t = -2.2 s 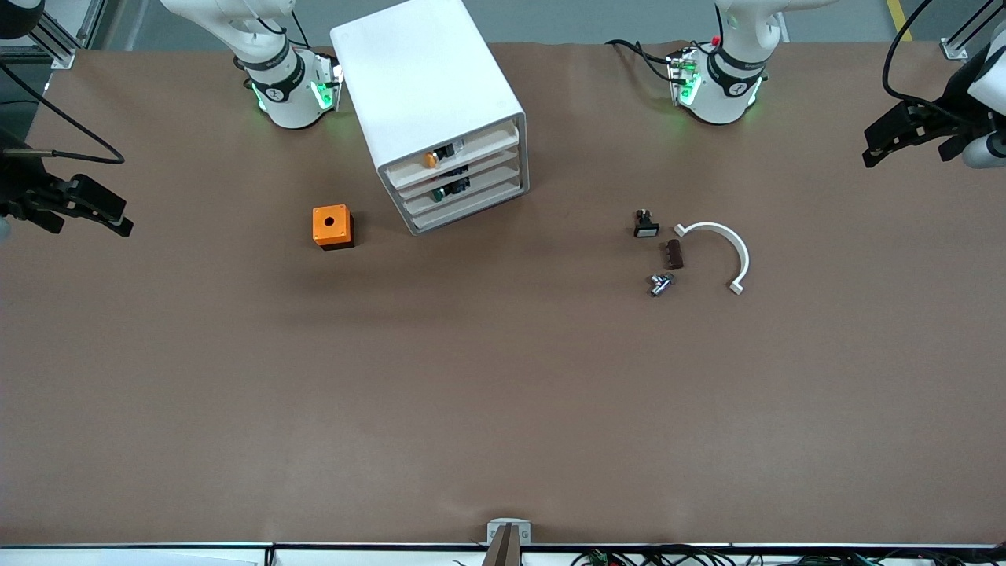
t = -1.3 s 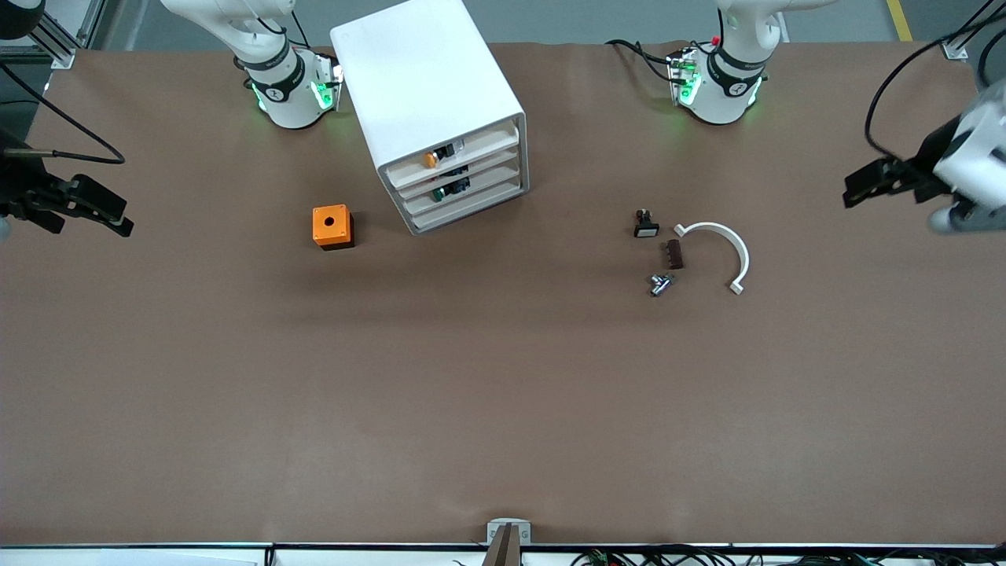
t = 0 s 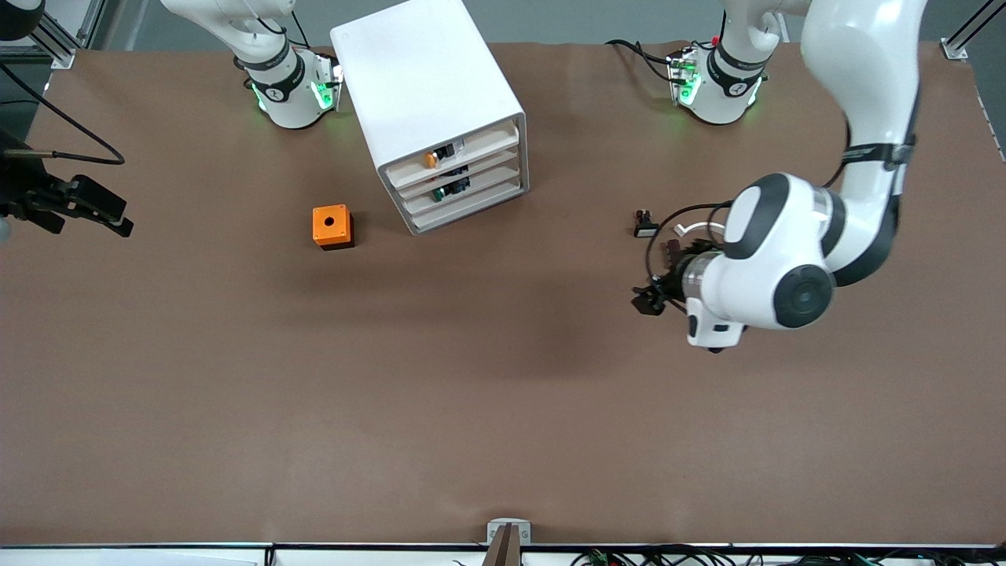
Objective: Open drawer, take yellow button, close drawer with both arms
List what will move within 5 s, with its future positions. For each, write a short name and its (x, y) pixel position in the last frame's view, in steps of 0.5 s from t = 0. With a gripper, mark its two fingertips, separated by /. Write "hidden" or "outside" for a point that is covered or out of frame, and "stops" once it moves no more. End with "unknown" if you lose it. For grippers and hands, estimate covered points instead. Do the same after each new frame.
yellow push button: (439, 156) (439, 156) (439, 156) (439, 156) (439, 156) (439, 156) (439, 156) (448, 169) (460, 187) (470, 201) (470, 201)
white drawer: (432, 104) (432, 104) (432, 104) (432, 104) (432, 104) (432, 104) (432, 104) (441, 123) (452, 147) (461, 167) (461, 167)
robot's left gripper: (639, 291)/(675, 257) (585, 282)/(601, 237) (540, 266)/(548, 220) (501, 231)/(498, 194) (484, 189)/(476, 163) (477, 167)/(470, 147) (472, 158)/(468, 147) (478, 170)/(476, 165) (500, 208)/(499, 202) (515, 241)/(511, 210) (564, 293)/(558, 255)
robot's right gripper: (64, 228)/(128, 231) (64, 228)/(128, 231) (64, 228)/(128, 231) (64, 228)/(128, 231) (64, 228)/(127, 231) (64, 228)/(127, 231) (64, 228)/(127, 231) (64, 228)/(127, 231) (65, 227)/(127, 232) (119, 216)/(166, 239) (182, 207)/(227, 227)

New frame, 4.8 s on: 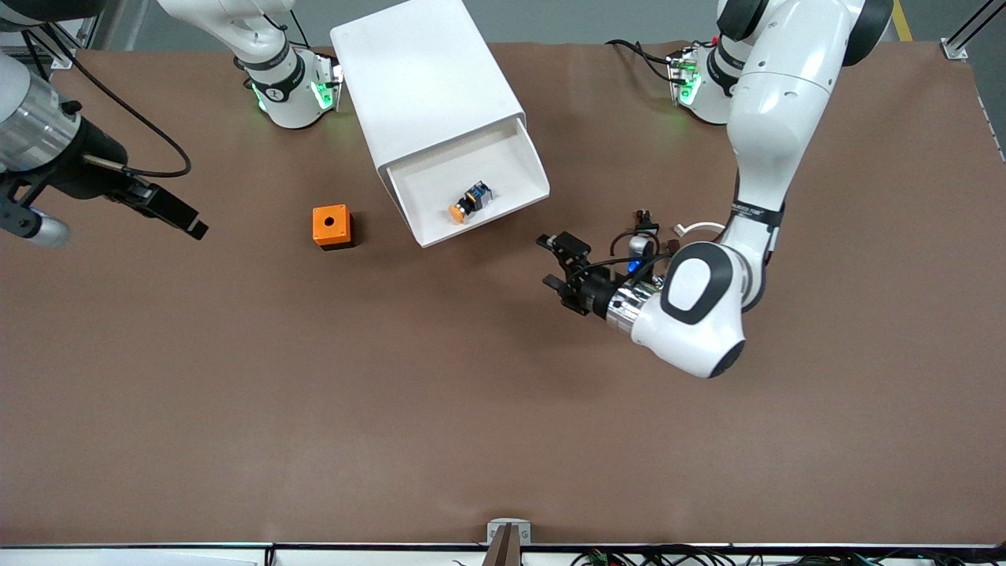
yellow push button: (470, 201) (470, 201) (470, 201) (470, 201) (470, 201) (470, 201) (421, 219) (320, 256) (249, 295) (236, 328) (225, 357)
robot's left gripper: (543, 275)/(537, 239) (584, 304)/(580, 262) (618, 297)/(622, 248) (641, 295)/(653, 246) (659, 301)/(680, 254) (622, 314)/(650, 273) (561, 308)/(600, 283) (524, 289)/(565, 269) (509, 288)/(549, 271) (486, 267)/(527, 253) (471, 240)/(510, 224)
robot's right gripper: (154, 212)/(201, 233) (229, 191)/(271, 217) (330, 173)/(375, 200) (437, 178)/(472, 211) (463, 176)/(495, 207) (470, 188)/(484, 201) (436, 199)/(450, 210) (328, 232)/(345, 240) (223, 278)/(241, 281) (191, 331)/(208, 332) (223, 346)/(237, 347)

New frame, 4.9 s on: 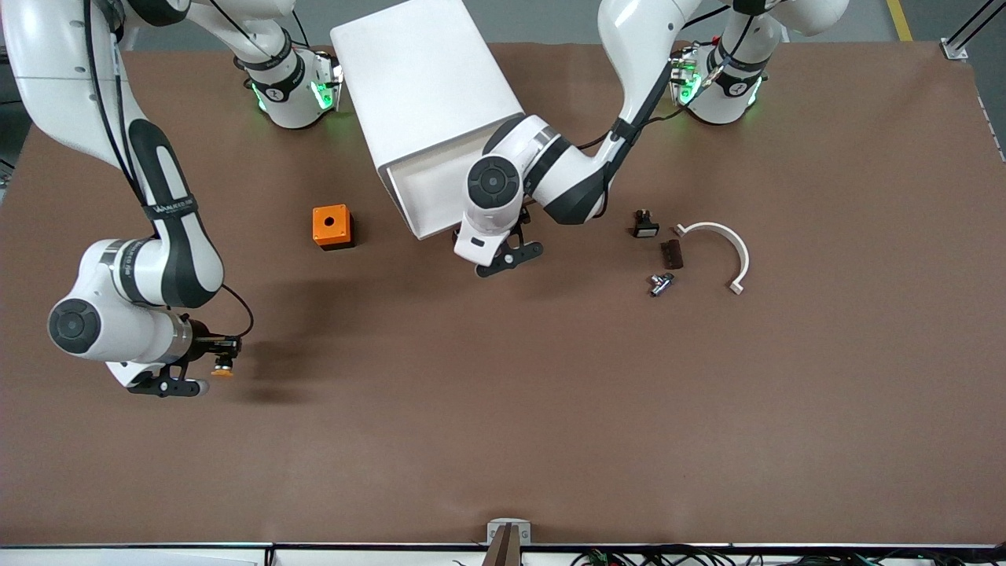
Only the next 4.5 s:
white drawer: (456, 157) (444, 132) (435, 111) (432, 104) stops
robot's left gripper: (470, 244)/(510, 228) (462, 212)/(501, 197) (452, 192)/(491, 179) (453, 192)/(492, 180) (501, 266)/(540, 247) (602, 331)/(642, 300) (723, 305)/(771, 273) (832, 247)/(888, 220) (869, 182)/(933, 168) (839, 162)/(905, 153)
robot's right gripper: (220, 346)/(235, 346) (226, 348)/(241, 349) (226, 348)/(239, 349) (210, 357)/(242, 359) (164, 365)/(208, 364) (109, 329)/(162, 327) (83, 272)/(137, 275) (76, 240)/(132, 243) (81, 218)/(139, 223) (81, 213)/(139, 219)

